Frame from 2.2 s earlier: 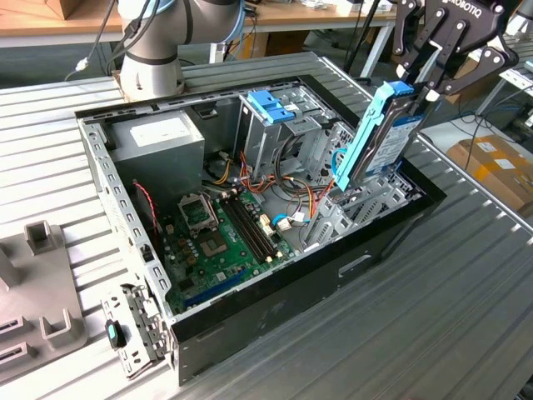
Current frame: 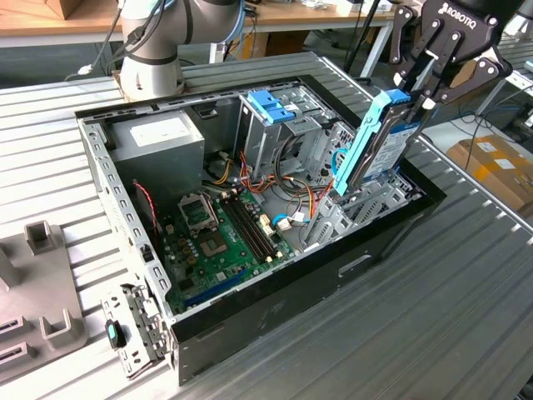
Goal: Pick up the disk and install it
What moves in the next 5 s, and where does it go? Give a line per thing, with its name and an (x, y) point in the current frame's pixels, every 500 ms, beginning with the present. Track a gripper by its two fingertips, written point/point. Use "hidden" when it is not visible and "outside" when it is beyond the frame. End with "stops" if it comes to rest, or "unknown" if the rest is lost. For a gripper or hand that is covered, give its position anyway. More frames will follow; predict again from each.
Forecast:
hard disk in blue caddy: (381, 143) (381, 144) (380, 146) (378, 148) (377, 149) (377, 149) (377, 149) (377, 150) (377, 151) (376, 152) (374, 156)
gripper: (397, 106)/(412, 118) (397, 106)/(412, 119) (396, 110)/(410, 122) (395, 111)/(409, 124) (394, 113)/(408, 125) (394, 113)/(408, 125) (393, 113)/(407, 125) (393, 113)/(407, 126) (393, 114)/(406, 127) (391, 116)/(405, 129) (390, 119)/(403, 132)

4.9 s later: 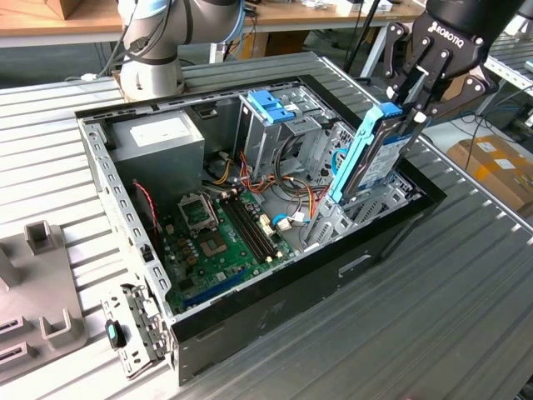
hard disk in blue caddy: (375, 154) (371, 161) (368, 168) (365, 173) (362, 179) (359, 184) (358, 188) (356, 191) (354, 195) (353, 198) (351, 201)
gripper: (390, 118)/(404, 131) (386, 125)/(399, 138) (382, 132)/(395, 144) (378, 140)/(390, 152) (373, 148)/(385, 161) (371, 152)/(383, 164) (369, 156)/(380, 168) (365, 161)/(377, 173) (365, 162)/(377, 174) (363, 167)/(374, 179) (359, 173)/(370, 185)

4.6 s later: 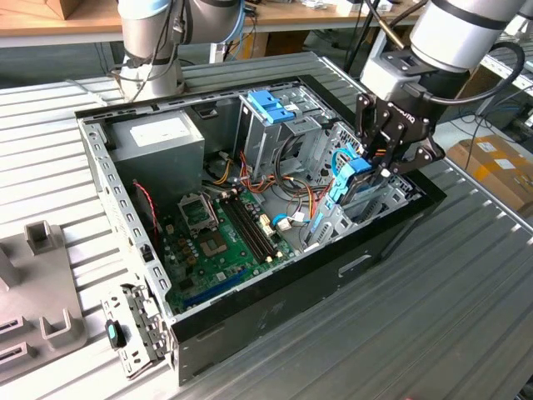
hard disk in blue caddy: (352, 198) (350, 202) (349, 204) (348, 205) (341, 217) stops

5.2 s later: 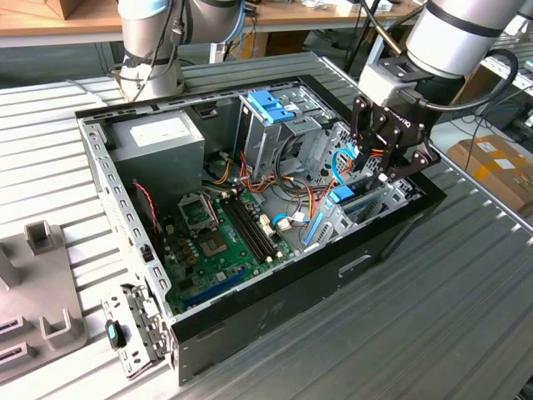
gripper: (359, 168)/(374, 184) (362, 163)/(377, 179) (362, 163)/(376, 179) (360, 162)/(375, 177) (358, 160)/(373, 175) (358, 159)/(372, 174) (358, 159)/(372, 174) (357, 158)/(371, 173) stops

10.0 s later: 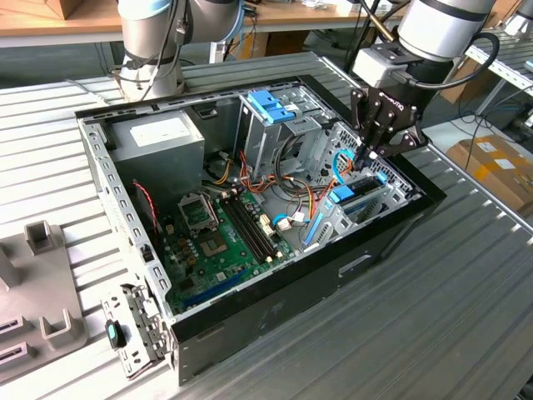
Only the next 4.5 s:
gripper: (359, 158)/(367, 166) (362, 161)/(364, 163) (361, 160)/(364, 163) (363, 160)/(366, 163) (364, 162)/(367, 164) (364, 163)/(366, 166) (364, 166)/(366, 168) (366, 168)/(368, 171) stops

